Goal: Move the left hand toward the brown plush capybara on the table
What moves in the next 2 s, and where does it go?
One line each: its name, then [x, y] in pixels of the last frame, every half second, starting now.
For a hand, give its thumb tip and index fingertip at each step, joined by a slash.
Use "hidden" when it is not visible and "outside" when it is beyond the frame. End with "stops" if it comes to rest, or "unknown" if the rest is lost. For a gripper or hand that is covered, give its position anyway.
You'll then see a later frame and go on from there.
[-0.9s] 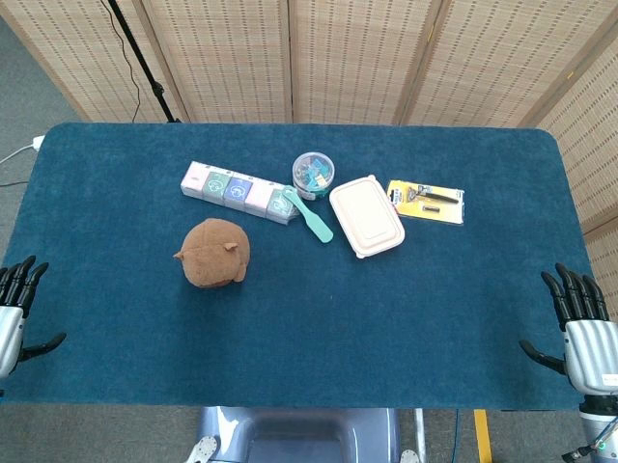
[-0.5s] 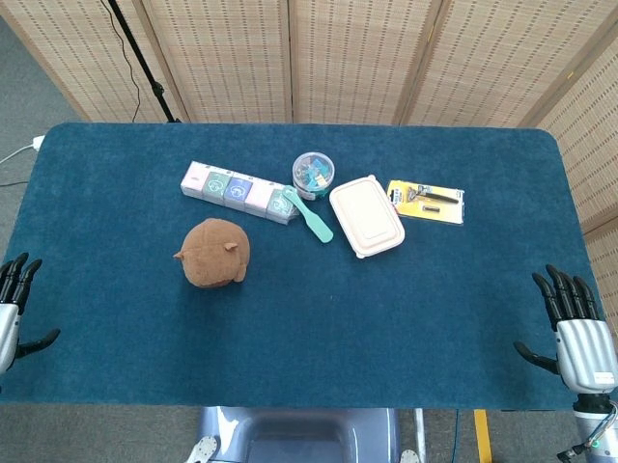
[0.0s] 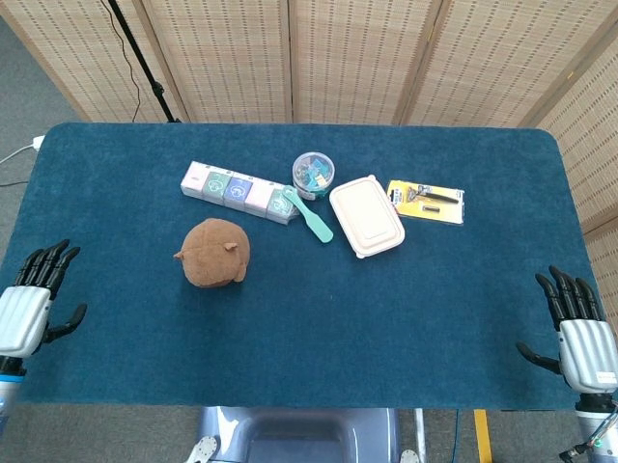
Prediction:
left hand: [85, 306]/[79, 249] [126, 278]/[130, 245] [150, 263]/[157, 244] [163, 261]/[171, 246] [171, 263]/[179, 249]

